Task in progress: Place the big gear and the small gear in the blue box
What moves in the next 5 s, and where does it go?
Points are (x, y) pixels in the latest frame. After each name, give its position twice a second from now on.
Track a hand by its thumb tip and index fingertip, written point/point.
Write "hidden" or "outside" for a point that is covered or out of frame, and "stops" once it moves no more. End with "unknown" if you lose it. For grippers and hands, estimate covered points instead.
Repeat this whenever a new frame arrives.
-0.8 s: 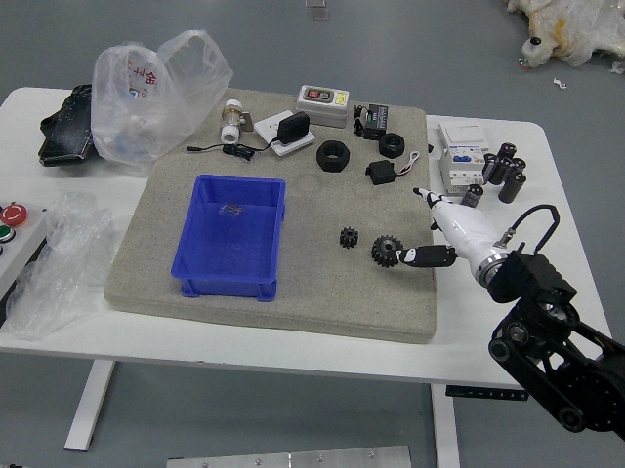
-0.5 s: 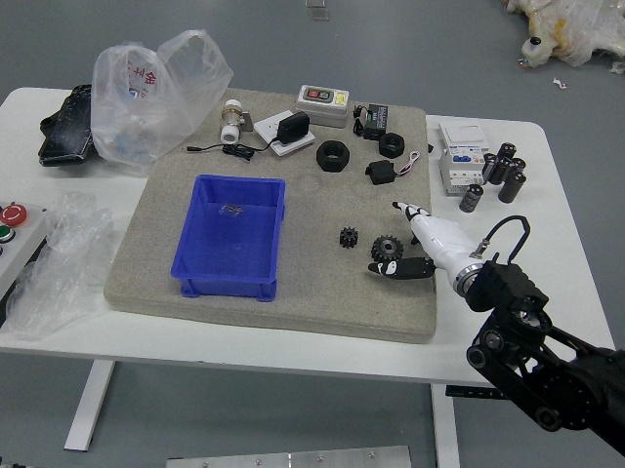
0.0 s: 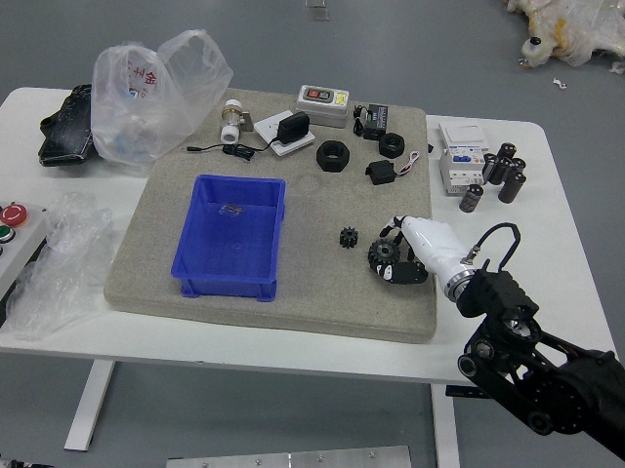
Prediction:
big black gear: (384, 254) (375, 227) (284, 239) (261, 264) (270, 277) (270, 277) (270, 277) (270, 277) (270, 277) (270, 277) hidden
small black gear: (349, 237) (349, 237) hidden hidden (349, 237) (349, 237) (349, 238) (345, 220) (277, 229) (231, 247) (242, 254)
white and black robot hand: (374, 263)/(381, 235) (364, 239)/(371, 209) (276, 255)/(275, 219) (242, 257)/(227, 205) (291, 231)/(281, 174) (330, 238)/(324, 193) (345, 245)/(341, 224) (343, 228)/(339, 214) (279, 239)/(269, 224) (235, 258)/(222, 241) (242, 264)/(226, 254)

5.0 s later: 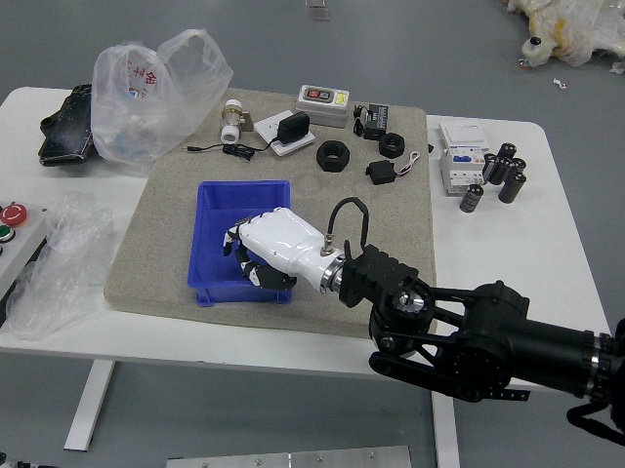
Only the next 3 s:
small black gear: (242, 254) (235, 247) (230, 244) stops
white and black robot hand: (242, 264)/(226, 254) (273, 210)/(255, 178) (340, 177)/(325, 139) (421, 160)/(426, 117) (471, 147)/(493, 100) (495, 141)/(522, 95) (500, 141)/(528, 96)

